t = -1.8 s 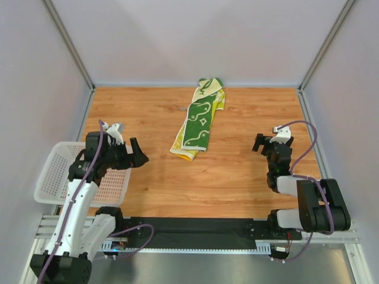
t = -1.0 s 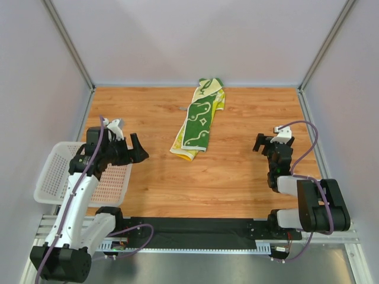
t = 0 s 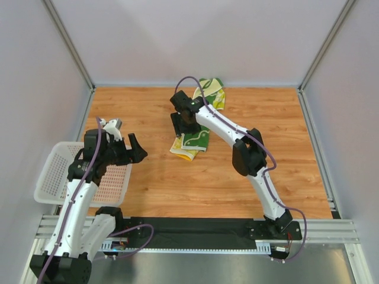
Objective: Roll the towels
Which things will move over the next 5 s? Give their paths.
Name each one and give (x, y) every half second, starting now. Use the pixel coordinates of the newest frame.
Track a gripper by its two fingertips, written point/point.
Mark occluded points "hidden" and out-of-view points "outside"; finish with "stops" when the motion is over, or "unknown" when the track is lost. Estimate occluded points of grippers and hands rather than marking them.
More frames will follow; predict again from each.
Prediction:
green patterned towel: (201, 116) (201, 116) (201, 116) (202, 115) (204, 117) (221, 122) (234, 126) (227, 131) (219, 135) (223, 138) (228, 141)
yellow patterned towel: (197, 126) (197, 126) (197, 126) (197, 126) (197, 126) (199, 135) (195, 138) (168, 129) (146, 124) (140, 124) (134, 124)
robot's left gripper: (129, 155)/(146, 153) (128, 155)/(145, 153) (128, 155)/(146, 153) (128, 155)/(145, 153) (148, 153)/(165, 153) (169, 151)/(185, 152) (186, 155)/(186, 155) (134, 122)/(134, 122) (105, 110)/(105, 110) (93, 113)/(109, 103) (161, 113)/(178, 112)
robot's right gripper: (181, 136)/(193, 133) (183, 141)/(193, 138) (184, 146)/(189, 145) (187, 143)/(187, 143) (210, 124)/(211, 124) (264, 136)/(264, 136) (262, 147)/(262, 147) (268, 148)/(268, 148) (274, 158)/(274, 158) (278, 158)/(278, 158) (280, 131)/(291, 139)

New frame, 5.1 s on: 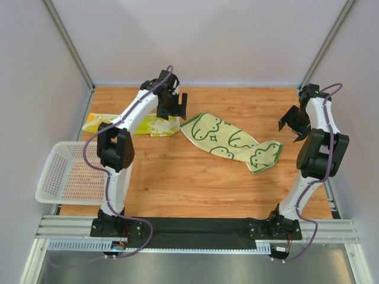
green patterned towel: (230, 141) (230, 141) (228, 141) (225, 141) (222, 141) (220, 142) (210, 129) (201, 120) (194, 151) (192, 168) (192, 168)
robot's left gripper: (169, 119)/(185, 119) (175, 129)/(187, 129) (180, 128)/(187, 128) (183, 127)/(183, 127) (181, 132)/(181, 132) (180, 132)/(180, 132) (156, 111)/(156, 111) (150, 96)/(150, 96) (140, 160)/(140, 160) (136, 180)/(146, 175) (138, 181)/(147, 177)
robot's right gripper: (281, 132)/(295, 142) (268, 156)/(282, 167) (261, 163)/(274, 172) (259, 169)/(269, 176) (253, 170)/(262, 175) (260, 169)/(260, 170) (262, 136)/(262, 136) (252, 110)/(252, 110) (251, 165)/(260, 175) (252, 168)/(264, 179) (247, 184)/(255, 189)

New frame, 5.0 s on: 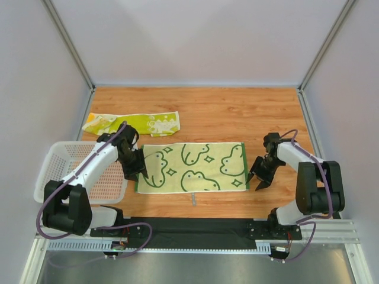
green patterned towel: (192, 168) (192, 168) (206, 170) (212, 172) (212, 172) (212, 172) (213, 172) (212, 166) (212, 160) stops
robot's left gripper: (138, 181)/(147, 177) (138, 180)/(147, 177) (141, 183)/(151, 181) (146, 197)/(156, 196) (152, 202)/(162, 200) (157, 200)/(160, 199) (162, 190)/(162, 190) (158, 173)/(158, 173) (161, 154)/(161, 154) (159, 153)/(159, 153) (151, 148)/(164, 143)
robot's right gripper: (247, 184)/(255, 189) (248, 188)/(248, 188) (267, 183)/(267, 183) (268, 191)/(268, 191) (267, 190)/(267, 190) (267, 190)/(267, 190) (268, 188)/(268, 188) (271, 173)/(271, 173) (264, 151)/(264, 151) (263, 147)/(263, 147) (258, 142)/(269, 151)

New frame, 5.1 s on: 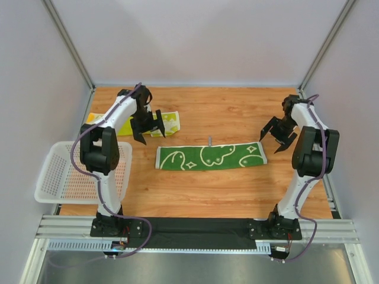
green patterned towel: (211, 157) (211, 157) (211, 157) (211, 157) (211, 157) (212, 157) (221, 158) (226, 159) (218, 159) (210, 158) (205, 159)
robot's left gripper: (147, 144)/(165, 137) (149, 155)/(168, 153) (146, 164)/(165, 161) (141, 162)/(160, 160) (127, 162)/(146, 159) (125, 164)/(144, 162) (114, 155)/(136, 152) (110, 161)/(132, 158) (106, 161)/(128, 156) stops
robot's right gripper: (261, 142)/(275, 153) (262, 153)/(273, 163) (260, 156)/(268, 163) (261, 161)/(268, 167) (263, 163)/(267, 166) (264, 164)/(264, 164) (278, 165)/(278, 165) (279, 149)/(279, 149) (240, 135)/(240, 135) (214, 139)/(214, 139) (198, 146)/(198, 146)

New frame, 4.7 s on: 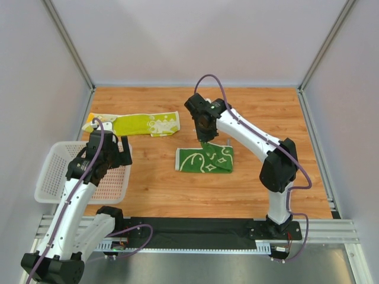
robot's left gripper: (106, 161)/(128, 157) (107, 161)/(128, 157) (106, 161)/(128, 157) (113, 159)/(133, 156) (157, 152)/(172, 152) (173, 159)/(184, 160) (174, 166)/(183, 167) (173, 163)/(183, 164) (177, 159)/(184, 160) (179, 167)/(179, 167) (173, 171)/(180, 172)
robot's right gripper: (206, 141)/(206, 141) (194, 148)/(194, 148) (186, 162)/(189, 160) (181, 162)/(193, 158) (218, 165)/(223, 165) (226, 172)/(229, 173) (227, 175)/(231, 176) (222, 167)/(226, 168) (219, 162)/(223, 163) (226, 169)/(228, 170) (226, 170)/(229, 172)

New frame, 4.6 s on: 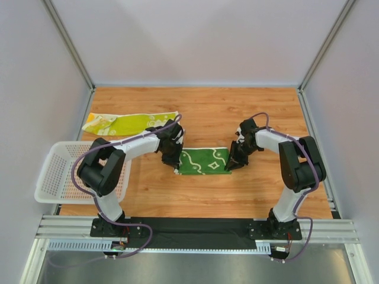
green patterned towel: (203, 161) (205, 163) (206, 165) (207, 166) (207, 166) (204, 164) (193, 158) (188, 156) (188, 156) (186, 162) (186, 163)
robot's left gripper: (178, 168)/(178, 168) (170, 172)/(179, 173) (169, 160)/(179, 161) (176, 175)/(186, 176) (180, 180)/(184, 180) (180, 179)/(180, 179) (165, 165)/(165, 165) (156, 159)/(163, 159) (163, 154)/(171, 155) (163, 156)/(170, 158) (177, 165)/(183, 168)
robot's right gripper: (226, 170)/(228, 171) (226, 171)/(230, 173) (221, 152)/(229, 155) (227, 155)/(235, 157) (228, 158)/(236, 159) (229, 161)/(237, 163) (225, 157)/(234, 159) (213, 153)/(222, 156) (205, 151)/(210, 154) (203, 166)/(209, 169) (213, 147)/(222, 148)

